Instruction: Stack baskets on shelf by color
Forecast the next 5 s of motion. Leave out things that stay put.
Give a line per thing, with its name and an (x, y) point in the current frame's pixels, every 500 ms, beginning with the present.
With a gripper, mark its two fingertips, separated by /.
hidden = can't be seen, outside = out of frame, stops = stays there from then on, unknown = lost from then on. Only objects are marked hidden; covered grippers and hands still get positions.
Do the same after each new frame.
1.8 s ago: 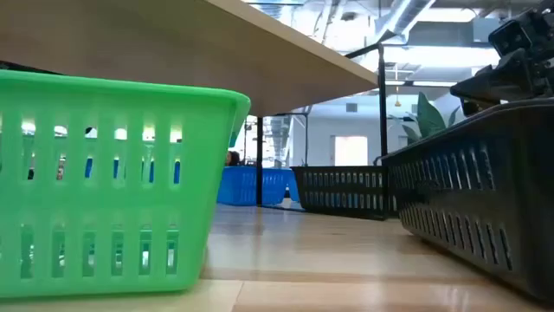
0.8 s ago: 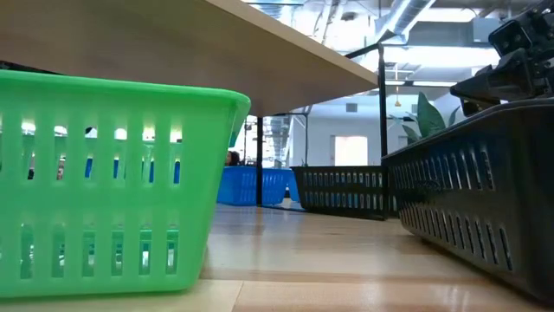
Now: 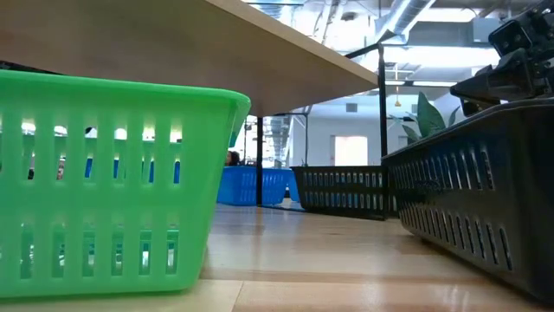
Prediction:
blue slotted basket: (322, 185) (322, 185) (322, 185) (322, 185) (322, 185) (322, 185) (322, 185) (322, 185) (322, 185) (341, 128) (304, 48)
right gripper: (451, 91)/(454, 88) (444, 94)/(459, 82) (441, 84)/(446, 77) outside outside outside outside (357, 145)/(370, 148) (356, 177)/(362, 178) (347, 125)/(351, 126) outside

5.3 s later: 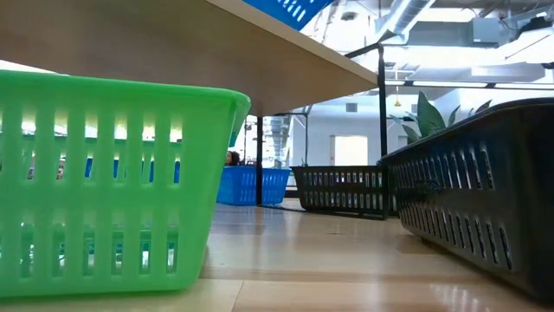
blue slotted basket: (281, 0) (298, 18) (301, 22) (301, 22) (301, 22) (301, 22) (301, 22) (306, 21) stops
right gripper: outside (327, 17)/(333, 20) outside outside outside (250, 164)/(263, 168) (258, 174)/(267, 175) (261, 172)/(267, 173) outside outside outside

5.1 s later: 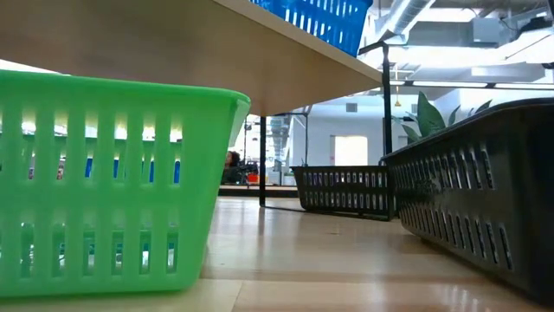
blue slotted basket: (138, 177) (138, 177) (138, 177) (138, 177) (138, 177) (138, 177) (138, 177) (142, 172) (149, 162) hidden hidden

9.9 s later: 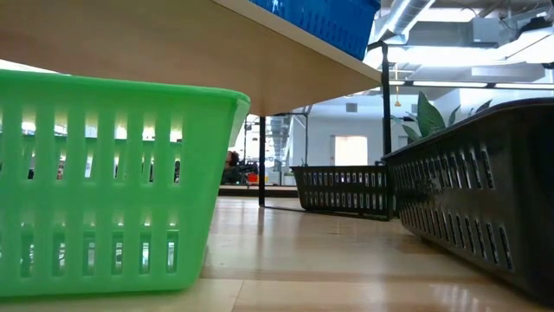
blue slotted basket: (313, 23) (313, 23) (293, 17) (277, 12) stops
blue slotted basket: (313, 16) (313, 16) (293, 11) (277, 6) stops
blue slotted basket: (313, 10) (313, 10) (293, 5) (277, 1) stops
green slotted basket: hidden hidden hidden hidden hidden hidden hidden hidden hidden (376, 100) (344, 31)
right gripper: outside outside (345, 11)/(351, 15) (332, 15)/(338, 18) outside (380, 31)/(387, 30) (399, 121)/(407, 124) (407, 171)/(416, 173) (399, 166)/(404, 167) (370, 84)/(375, 85) (344, 5)/(350, 6)

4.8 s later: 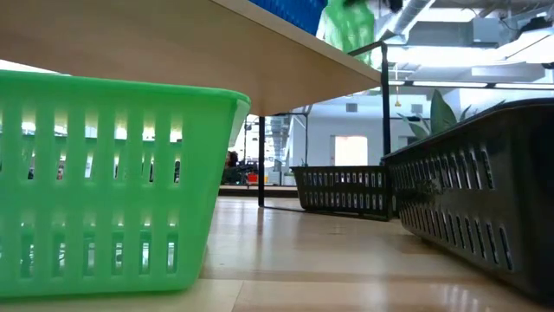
blue slotted basket: (277, 12) (277, 12) (277, 12) (277, 12) (277, 12) (294, 17) (306, 21) stops
blue slotted basket: (277, 6) (277, 6) (277, 6) (277, 6) (277, 6) (294, 11) (306, 15) stops
blue slotted basket: (277, 1) (277, 1) (277, 1) (277, 1) (277, 1) (294, 6) (306, 9) stops
green slotted basket: (344, 31) hidden hidden hidden hidden hidden hidden (242, 0) stops

